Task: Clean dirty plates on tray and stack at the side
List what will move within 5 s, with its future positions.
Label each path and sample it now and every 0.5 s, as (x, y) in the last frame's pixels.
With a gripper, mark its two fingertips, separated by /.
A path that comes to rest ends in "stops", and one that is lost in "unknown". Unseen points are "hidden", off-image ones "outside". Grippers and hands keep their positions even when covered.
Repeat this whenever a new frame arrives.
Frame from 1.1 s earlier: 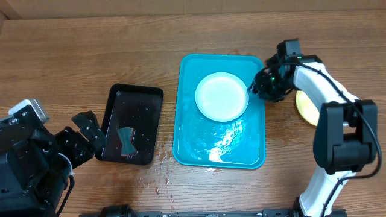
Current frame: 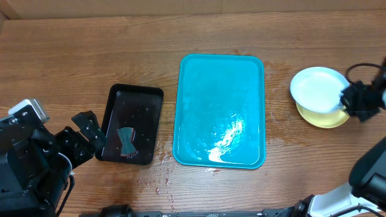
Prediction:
pale blue plate: (320, 90) (322, 97) stops
robot's left gripper: (56, 137)/(93, 114) (56, 137)/(93, 114) (56, 137)/(93, 114) (56, 137)/(93, 114) (56, 137)/(93, 114) (56, 137)/(93, 114) (54, 137)/(91, 114) (84, 122)/(119, 118) (116, 124)/(146, 126) (118, 127)/(147, 128) (118, 127)/(147, 128)
robot's right gripper: (338, 105)/(340, 108) (304, 90)/(319, 102) (265, 104)/(296, 103) (274, 116)/(311, 101) (262, 132)/(292, 120) stops

